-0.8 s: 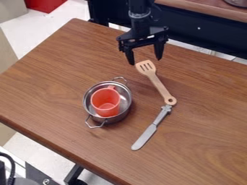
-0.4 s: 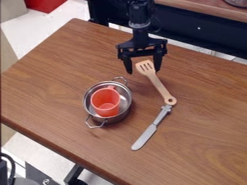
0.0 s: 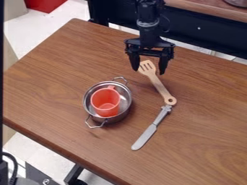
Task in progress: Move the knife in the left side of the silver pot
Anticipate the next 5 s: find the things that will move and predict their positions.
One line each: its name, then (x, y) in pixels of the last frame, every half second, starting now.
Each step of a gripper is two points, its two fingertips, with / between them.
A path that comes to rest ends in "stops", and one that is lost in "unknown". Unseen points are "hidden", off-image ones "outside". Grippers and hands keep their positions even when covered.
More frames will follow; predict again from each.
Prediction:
gray knife: (152, 128) (152, 128) (152, 128) (152, 128) (152, 128) (151, 128) (149, 127) (147, 126) (147, 124) (147, 118) (141, 100)
black robot gripper: (135, 71)/(162, 75) (140, 79)/(164, 87) (145, 88)/(167, 100) (147, 97)/(168, 114) (147, 101)/(167, 119) (148, 110)/(165, 127) (147, 113)/(159, 126) (146, 116)/(154, 126) (148, 117)/(154, 123) (150, 113)/(155, 117) (144, 95)/(150, 99)

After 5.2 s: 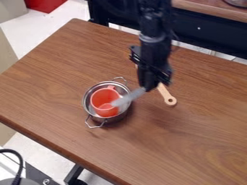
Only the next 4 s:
gray knife: (138, 92) (103, 66) (81, 61) (70, 75) (69, 87) (70, 97) (71, 100) stops
black robot gripper: (142, 87)/(148, 91) (105, 61)/(111, 64) (83, 57)/(88, 60) (72, 71)/(76, 74) (70, 83)/(74, 86) (68, 91)/(75, 94) (65, 90)/(80, 96) (64, 85)/(85, 90) (62, 74)/(83, 77)

